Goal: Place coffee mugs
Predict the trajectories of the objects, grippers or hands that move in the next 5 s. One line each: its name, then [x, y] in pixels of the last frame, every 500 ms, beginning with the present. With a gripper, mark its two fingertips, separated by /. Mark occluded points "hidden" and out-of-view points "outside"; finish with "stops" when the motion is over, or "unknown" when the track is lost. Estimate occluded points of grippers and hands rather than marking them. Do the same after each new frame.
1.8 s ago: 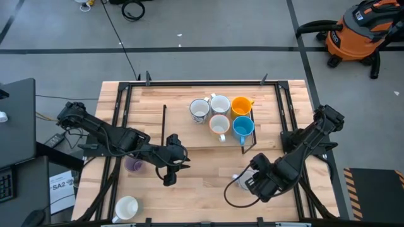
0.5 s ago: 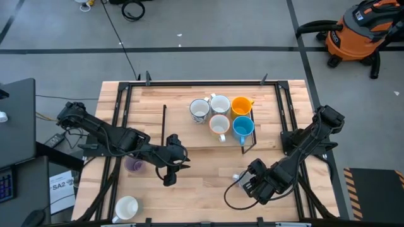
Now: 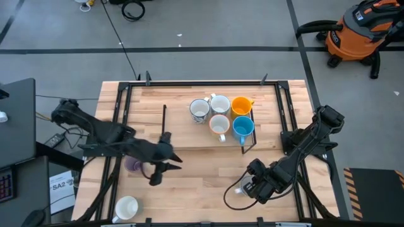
white mug with blue pattern: [249, 185] [240, 191] [213, 175] [203, 160] [197, 145] [194, 134] [196, 136] stops
robot's left gripper: [182, 163]/[181, 168] [163, 165]/[162, 170] stops
robot's right gripper: [255, 181]/[256, 181] [244, 185]/[245, 184] [218, 166]/[218, 165] [202, 140]/[202, 139] [190, 130]/[190, 128] [195, 123]/[195, 121] [198, 125]/[198, 123] [199, 128]/[199, 127] [198, 128]/[198, 126] [198, 127]/[198, 125] [198, 124]/[198, 122]

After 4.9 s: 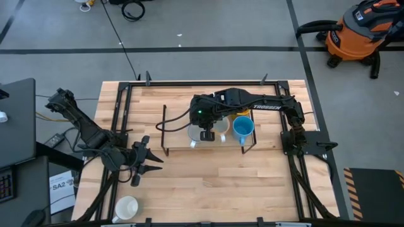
robot's right gripper: [198, 125]/[198, 122] [198, 124]/[198, 122] [197, 126]/[197, 123] [196, 127]/[196, 122] [197, 127]/[196, 122] [197, 128]/[196, 120] [196, 126]/[195, 117] [196, 124]/[196, 115] [197, 122]/[197, 113] stops

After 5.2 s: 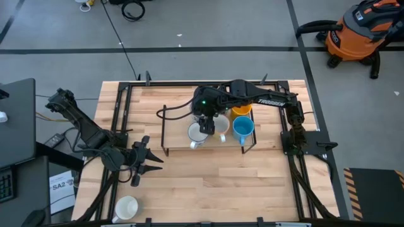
robot's right gripper: [198, 123]/[199, 110] [198, 126]/[200, 113] [199, 127]/[200, 115] [199, 126]/[200, 116] [199, 124]/[200, 115] [199, 123]/[200, 116] [199, 123]/[200, 118] [199, 124]/[200, 117] [198, 124]/[198, 115] [212, 126]/[212, 116] [232, 146]/[231, 135]

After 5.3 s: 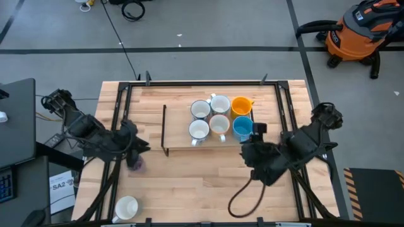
purple mug: [134, 163] [134, 163] [134, 163] [134, 163] [134, 163] [134, 163] hidden hidden hidden [141, 165] [143, 167]
robot's left gripper: [149, 145]/[151, 149] [134, 154]/[137, 157] [129, 152]/[132, 155] [130, 150]/[133, 153] [132, 151]/[134, 154] [132, 150]/[135, 154] [135, 151]/[137, 155] [137, 154]/[139, 157] [138, 155]/[140, 158] [141, 157]/[141, 157] [143, 159]/[143, 159]
robot's right gripper: [240, 153]/[240, 142] [246, 172]/[246, 162] [245, 178]/[245, 168] stops

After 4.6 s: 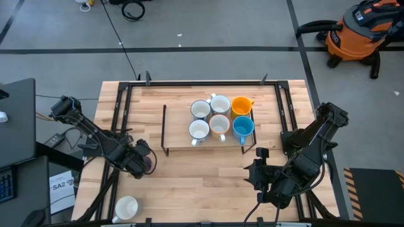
purple mug: [141, 165] [144, 167] [154, 170] [164, 146] [170, 122] [174, 113] stops
robot's left gripper: [141, 157]/[141, 157] [144, 160]/[144, 160] [151, 164]/[151, 164] [159, 132]/[159, 133] [163, 103]/[163, 103] [170, 103]/[170, 103] [171, 102]/[172, 103] [172, 101]/[173, 103] [172, 100]/[175, 104] [170, 95]/[172, 100] [154, 126]/[156, 132]
robot's right gripper: [245, 179]/[245, 169] [244, 179]/[244, 169] [244, 179]/[244, 169] [244, 179]/[244, 169] [244, 180]/[244, 170] [244, 180]/[244, 170] [244, 180]/[244, 170] [243, 179]/[243, 169] [231, 169]/[229, 158] [228, 148]/[225, 138] [236, 145]/[231, 135]

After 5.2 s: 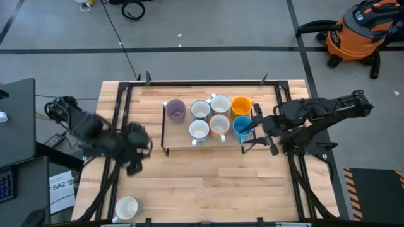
plain white mug: [128, 208] hidden hidden hidden hidden hidden hidden hidden hidden [161, 185] [177, 166]
robot's left gripper: [150, 149]/[151, 155] [144, 201]/[145, 207] [126, 219]/[129, 225] [127, 216]/[130, 221] [129, 216]/[132, 222] [130, 217]/[132, 221] [135, 216]/[136, 217] [140, 218]/[140, 219] [145, 212]/[145, 213] [165, 187]/[165, 188] [178, 166]/[178, 166]
robot's right gripper: [242, 143]/[238, 134] [251, 140]/[248, 131] [250, 142]/[246, 132] [250, 142]/[246, 132] [250, 142]/[246, 132] [250, 142]/[246, 132] [250, 142]/[246, 132] [250, 142]/[246, 132] [250, 142]/[246, 132] [250, 142]/[246, 133] [246, 145]/[243, 135]

